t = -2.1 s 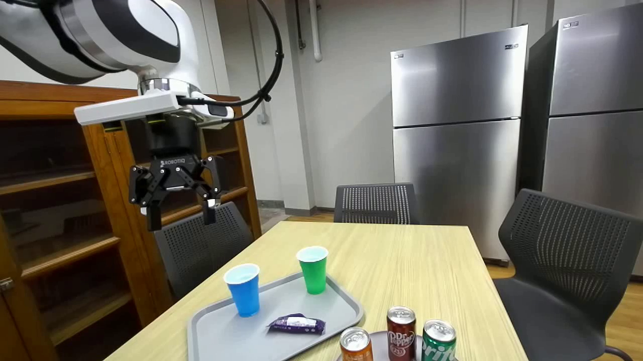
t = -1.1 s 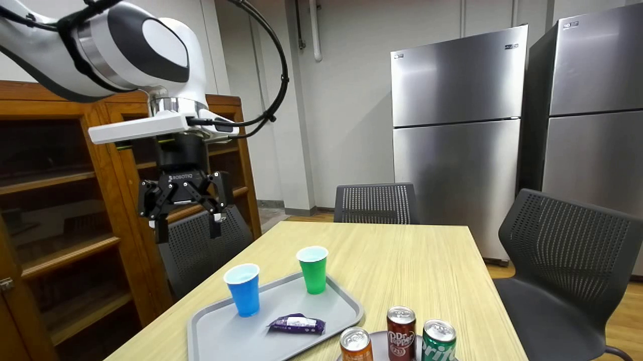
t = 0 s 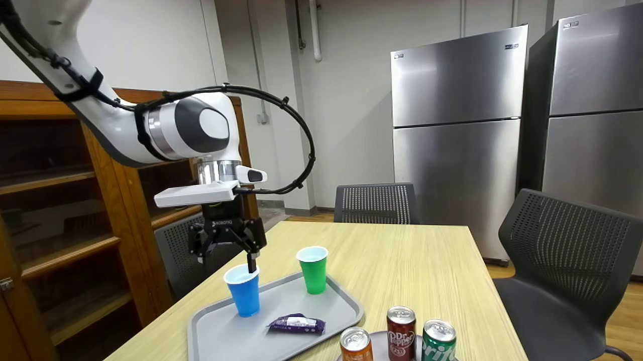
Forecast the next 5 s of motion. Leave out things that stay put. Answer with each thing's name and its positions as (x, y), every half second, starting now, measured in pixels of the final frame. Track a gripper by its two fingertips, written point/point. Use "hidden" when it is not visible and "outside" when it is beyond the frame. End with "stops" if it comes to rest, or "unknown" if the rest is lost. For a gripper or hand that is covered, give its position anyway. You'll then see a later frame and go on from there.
blue plastic cup: (244, 290) (244, 290) (244, 290) (244, 290) (244, 290) (244, 290) (243, 286) (238, 277) (216, 268) (197, 267) (195, 272)
gripper: (252, 271)/(211, 274) (259, 274)/(221, 277) (265, 275)/(230, 278) (268, 272)/(235, 276) (274, 272)/(244, 275) (274, 276)/(252, 279) (266, 278)/(261, 279) (251, 266)/(250, 267) (225, 254)/(223, 254) (206, 255)/(204, 255) (204, 261)/(203, 261)

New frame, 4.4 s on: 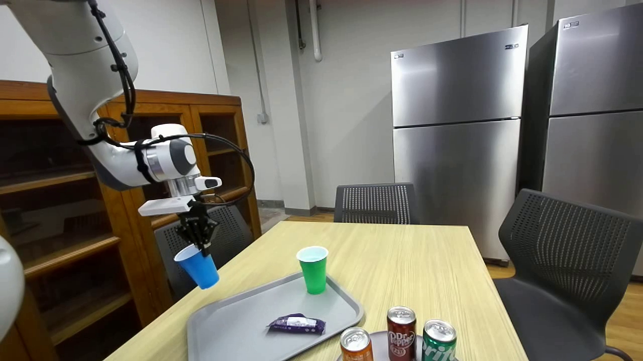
blue plastic cup: (198, 266) (195, 271) (194, 276) stops
gripper: (208, 254)/(206, 254) (204, 260)/(203, 260) (203, 264)/(201, 264) (212, 260)/(196, 261) (221, 246)/(197, 247) (239, 240)/(213, 243) (268, 236)/(241, 239) (292, 233)/(265, 235) (300, 237)/(274, 238) stops

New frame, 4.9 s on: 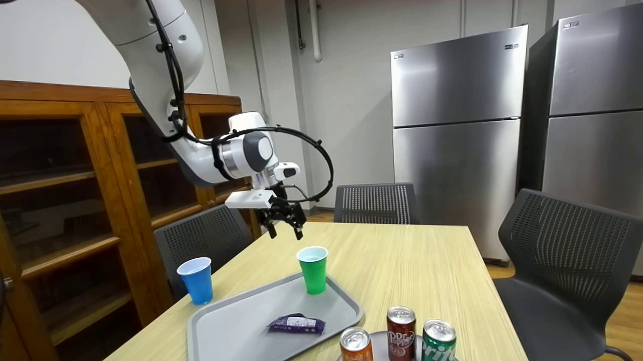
green plastic cup: (313, 270) (313, 270) (313, 270) (313, 270) (312, 269) (310, 268) (315, 265) (329, 259) (344, 253) (358, 260) (366, 268)
gripper: (300, 237)/(275, 237) (302, 240)/(277, 240) (307, 244)/(284, 244) (312, 250)/(289, 251) (310, 256)/(294, 257) (301, 257)/(298, 258) (299, 256)/(298, 256) (310, 245)/(309, 245) (332, 241)/(331, 241) (352, 247)/(351, 247) (357, 255)/(357, 255)

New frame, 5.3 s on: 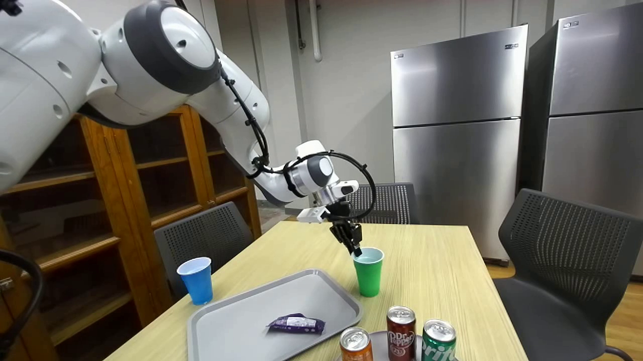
gripper: (360, 255)/(355, 254) (352, 241)/(337, 240) (332, 247)/(314, 247) (316, 268)/(303, 264) (302, 296)/(294, 286) (296, 322)/(293, 304) (291, 331)/(292, 310) (292, 331)/(293, 309) (294, 332)/(295, 310) (295, 335)/(297, 315) (299, 331)/(299, 323)

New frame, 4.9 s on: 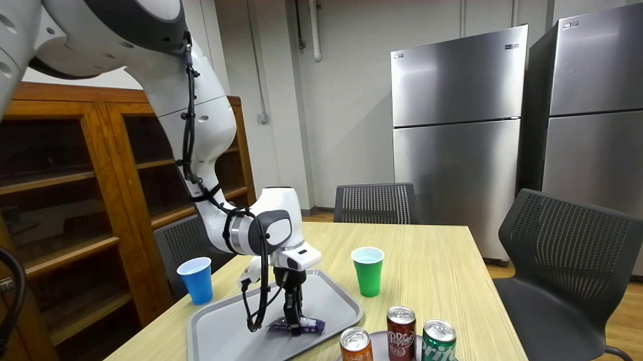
purple wrapped snack bar: (297, 324) (298, 313) (296, 281) (284, 259) (270, 251) (268, 256) (269, 263) (271, 267) stops
gripper: (298, 333)/(299, 321) (301, 324)/(301, 320) (300, 288)/(299, 285) (288, 264)/(287, 262) (274, 253)/(272, 252) (273, 259)/(270, 258) (274, 266)/(271, 265) (276, 269)/(273, 268) (281, 262)/(270, 261) (287, 247)/(270, 245) (294, 238)/(277, 236)

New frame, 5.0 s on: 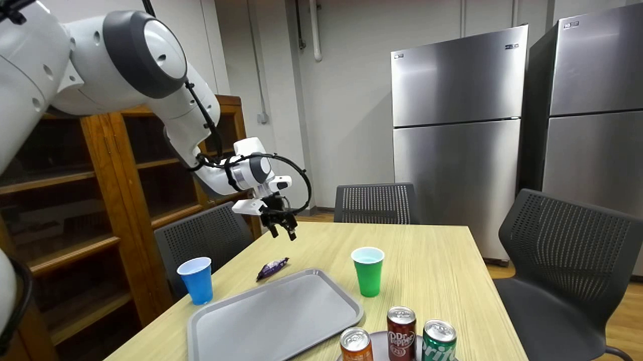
gripper: (294, 238)/(277, 236) (304, 236)/(287, 233) (317, 241)/(302, 236) (332, 256)/(321, 247) (342, 273)/(335, 262) (347, 293)/(347, 277) (347, 318)/(354, 299) (344, 333)/(355, 311) (343, 333)/(354, 311) (342, 326)/(352, 300) (336, 342)/(350, 311)

